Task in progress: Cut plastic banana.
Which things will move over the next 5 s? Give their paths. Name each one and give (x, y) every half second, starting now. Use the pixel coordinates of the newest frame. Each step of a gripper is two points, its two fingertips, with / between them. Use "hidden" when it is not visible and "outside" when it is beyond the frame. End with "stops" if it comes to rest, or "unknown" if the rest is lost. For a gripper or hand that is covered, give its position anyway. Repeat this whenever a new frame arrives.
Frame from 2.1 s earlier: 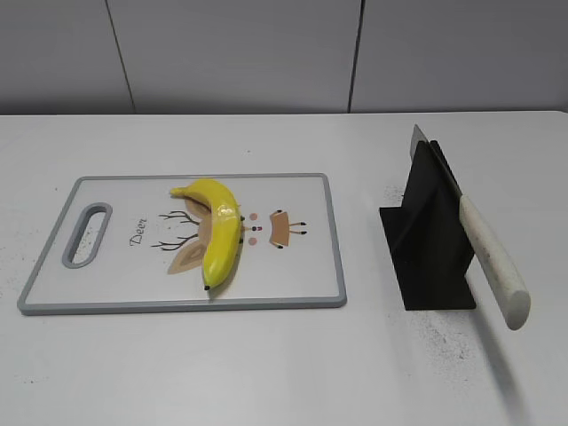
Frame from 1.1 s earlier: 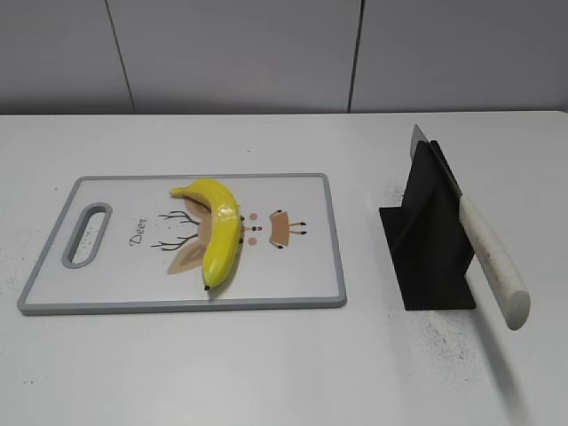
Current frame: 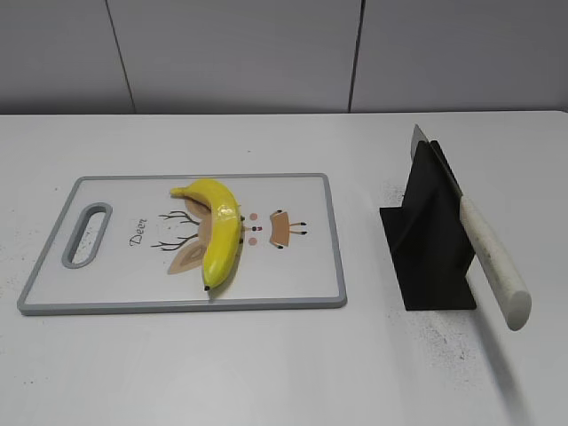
white-handled knife: (463, 213) (463, 213) (463, 213) (463, 213) (469, 185) (476, 155) (478, 95) (418, 45) (322, 76) (267, 137) (249, 154)
robot's left gripper: outside outside outside outside outside outside outside outside outside (62, 64)/(71, 107) (150, 141)/(148, 180)
robot's right gripper: outside outside (544, 246)/outside (463, 274)/(520, 267) (468, 287)/(487, 286) (476, 265)/(495, 265) (494, 150)/(514, 151) (452, 68)/(468, 62) (387, 100)/(391, 88) (338, 159)/(337, 147) (329, 164)/(327, 152)

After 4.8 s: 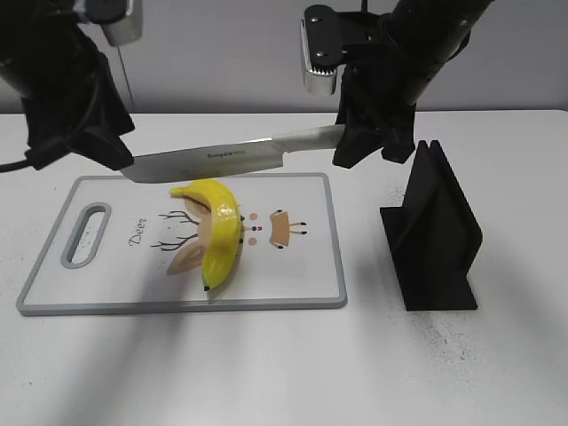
white-handled knife: (253, 155) (246, 153) (244, 166) (250, 202) (253, 177) (254, 136) (262, 133) (273, 136) (318, 70) (382, 65) (473, 103)
robot's left gripper: (125, 124)/(121, 165) (160, 154)/(158, 181) (162, 168)/(162, 168) (187, 219)/(187, 220) (185, 198)/(185, 199) (166, 138)/(166, 139) (167, 128)/(168, 145) (164, 95)/(174, 144) outside/(42, 82) outside outside
robot's right gripper: (334, 163)/(332, 151) (322, 164)/(320, 153) (320, 167)/(319, 156) (330, 249)/(330, 240) (335, 215)/(335, 205) (342, 152)/(342, 141) (342, 155)/(341, 145) (343, 154)/(344, 144) (344, 84)/(354, 78) (392, 97)/(407, 95) (499, 162)/(518, 161)

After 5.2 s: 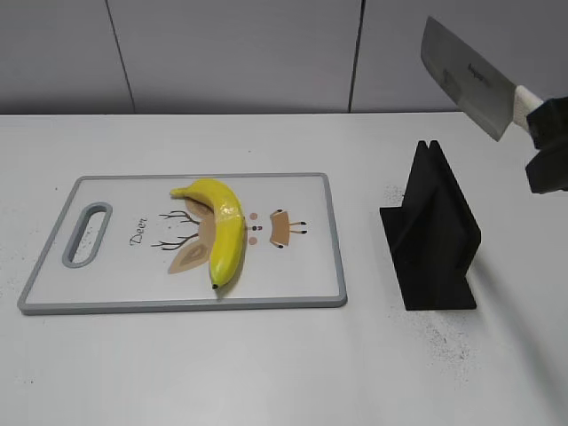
white-handled knife: (517, 115) (523, 133) (493, 160) (486, 162) (474, 177) (460, 196) (457, 200) stops
robot's right gripper: (539, 175)/(560, 175) (546, 205)/(566, 206) (501, 211)/(521, 212) (494, 209)/(513, 210) (478, 233)/(496, 233) (451, 231)/(518, 232) (515, 123)/outside outside outside outside outside

